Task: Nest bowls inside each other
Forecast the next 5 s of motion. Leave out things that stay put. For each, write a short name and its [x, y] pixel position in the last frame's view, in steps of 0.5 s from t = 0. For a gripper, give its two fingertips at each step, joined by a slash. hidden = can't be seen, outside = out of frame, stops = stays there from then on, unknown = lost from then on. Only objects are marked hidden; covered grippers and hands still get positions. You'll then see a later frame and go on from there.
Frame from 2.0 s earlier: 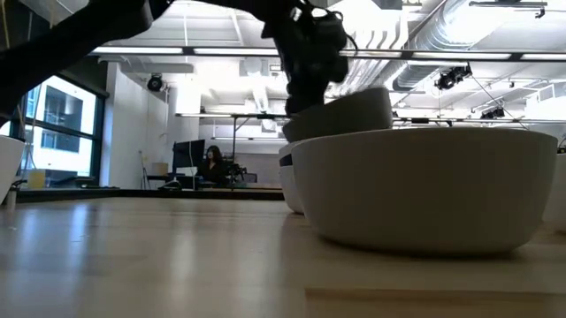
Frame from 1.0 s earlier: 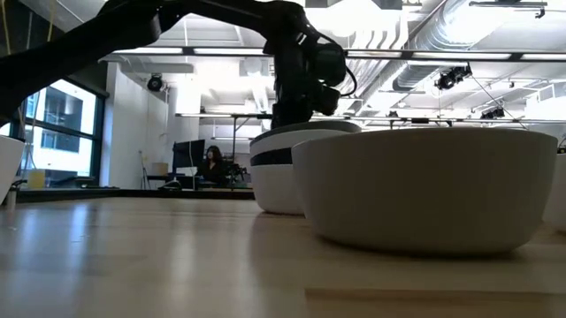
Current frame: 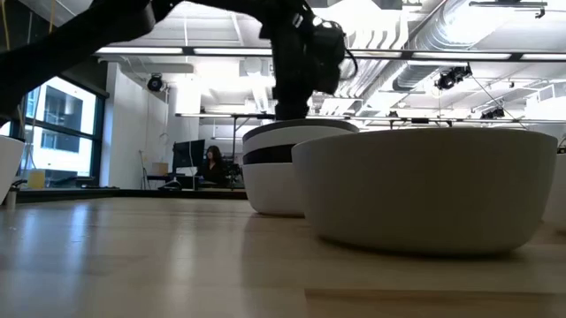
robot's left gripper: [296, 142]/[296, 137] [271, 22]/[269, 11] outside outside outside stops
robot's right gripper: outside outside [425, 7]/[422, 15] [469, 84]/[466, 88] [463, 127]/[457, 129] [449, 142]/[443, 143] [451, 161]/[445, 161] [450, 172]/[444, 173] stops

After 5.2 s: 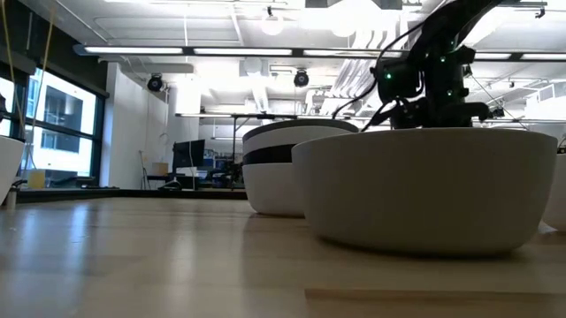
white bowl: [301, 189] [301, 189] [301, 189] [301, 189] [301, 189] [301, 189] [301, 189] [301, 189] [303, 189] [313, 189] [313, 189]
black bowl: [301, 173] [301, 173] [301, 173] [301, 173] [301, 173] [301, 173] [301, 173] [301, 173] [303, 173] [313, 173] [313, 173]
white bowl: [301, 156] [301, 156] [301, 156] [301, 156] [301, 156] [301, 156] [301, 156] [301, 156] [303, 156] [313, 156] [313, 156]
gray bowl: [301, 148] [301, 148] [301, 148] [301, 148] [301, 148] [301, 148] [301, 148] [301, 148] [303, 148] [313, 148] [313, 148]
white bowl: hidden hidden hidden [407, 79] [364, 68] [333, 70] [308, 76] [299, 100] [304, 121] [312, 128] [313, 137]
robot's right gripper: [451, 183]/[449, 184] [454, 181]/[454, 181] [444, 163]/[444, 163] [402, 99]/[402, 99] [361, 80]/[361, 80] [336, 94]/[336, 94] [313, 94]/[313, 94] [310, 119]/[310, 119] [315, 137]/[315, 137] [322, 137]/[322, 137] [323, 147]/[323, 147]

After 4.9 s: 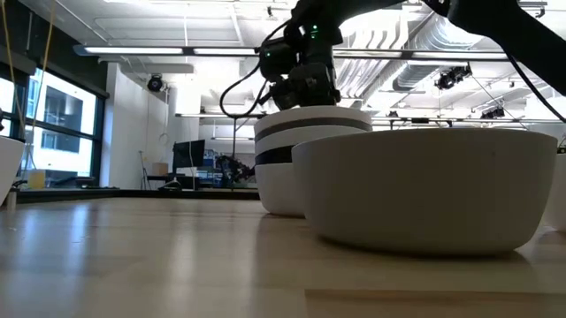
white bowl: [0, 178] [0, 178] [0, 178] [0, 178] [0, 178] [0, 178] [0, 178] [0, 178] [0, 179] [8, 163] [82, 96]
robot's left gripper: outside outside outside [118, 40]/[104, 28] [67, 106]/[50, 91] [56, 100]/[33, 78] [15, 122]/outside outside outside [1, 171]/outside [119, 107]/[118, 107]
robot's right gripper: [323, 147]/[323, 147] [320, 145]/[322, 147] [304, 98]/[306, 110] [319, 47]/[318, 60] outside/[313, 11] outside outside/[316, 1] outside outside outside outside

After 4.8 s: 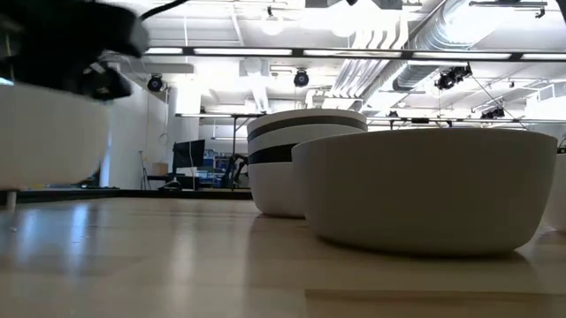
white bowl: [307, 189] [307, 189] [307, 189] [307, 189] [307, 189] [306, 189] [301, 189] [296, 189] [293, 189] stops
black bowl: [307, 172] [307, 172] [307, 172] [307, 172] [307, 172] [306, 172] [301, 172] [296, 172] [293, 172] stops
white bowl: [307, 155] [307, 155] [307, 155] [307, 155] [307, 155] [306, 155] [301, 155] [296, 154] [293, 154] stops
gray bowl: [307, 147] [307, 147] [307, 147] [307, 147] [307, 147] [306, 146] [301, 145] [296, 145] [293, 145] [292, 147] [291, 149]
white bowl: [307, 139] [307, 139] [307, 139] [307, 139] [307, 139] [306, 138] [301, 136] [296, 133] [293, 133] [292, 136] [291, 140]
white bowl: [19, 136] [176, 35] [282, 43] [298, 74] [310, 99] [306, 103] [301, 111] [296, 118] [292, 125] [291, 129] [291, 133]
robot's left gripper: [68, 139]/[67, 139] [197, 57]/[197, 57] [272, 56]/[272, 56] [298, 100]/[298, 100] [301, 112]/[301, 112] [300, 115]/[300, 115] [299, 128]/[299, 128] [292, 145]/[292, 145] [285, 146]/[285, 146] [286, 137]/[286, 137] [285, 130]/[285, 130]
robot's right gripper: outside [342, 0]/[338, 10] [349, 14]/[348, 23] [353, 18]/[352, 26] [353, 18]/[352, 26] [353, 18]/[352, 26] [353, 18]/[352, 26] [352, 19]/[351, 27] [349, 39]/[348, 47] stops

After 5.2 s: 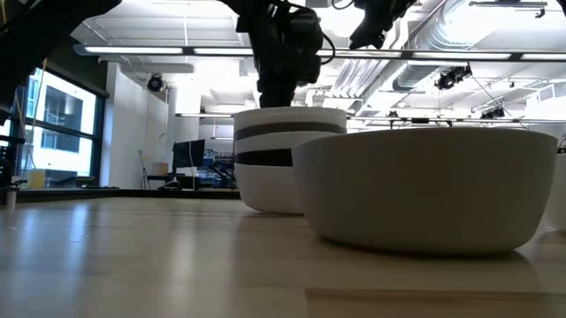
robot's left gripper: [286, 130]/[286, 129] [294, 130]/[295, 125] [289, 128]/[290, 123] [276, 70]/[274, 62] [234, 7]/outside outside [210, 0]/outside outside stops
robot's right gripper: [350, 40]/[349, 47] [351, 40]/[350, 48] [375, 57]/[374, 67] [395, 95]/[397, 106] [390, 104]/[388, 112] [406, 98]/[403, 104] [449, 96]/[444, 101] [530, 104]/[519, 112] [557, 136]/[539, 141] [553, 150]/[535, 154] outside/[549, 181]

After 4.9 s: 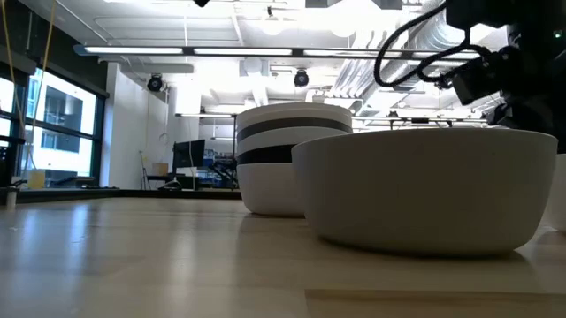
white bowl: [564, 193] [564, 193] [564, 186] [564, 149] [525, 76] [449, 47] [369, 63] [329, 73] [315, 80] [302, 88] [296, 102]
robot's left gripper: outside outside outside outside outside [215, 27]/[208, 16] [202, 33]/[197, 21] [183, 35]/[180, 25] [177, 37]/[176, 29] stops
robot's right gripper: outside/[547, 175] [563, 178]/[550, 180] [556, 178]/[555, 178] outside [496, 82]/[496, 82] [436, 66]/[436, 66] [352, 69]/[352, 69] [320, 86]/[320, 86] [303, 85]/[303, 85] [301, 98]/[301, 98] [292, 109]/[292, 109]

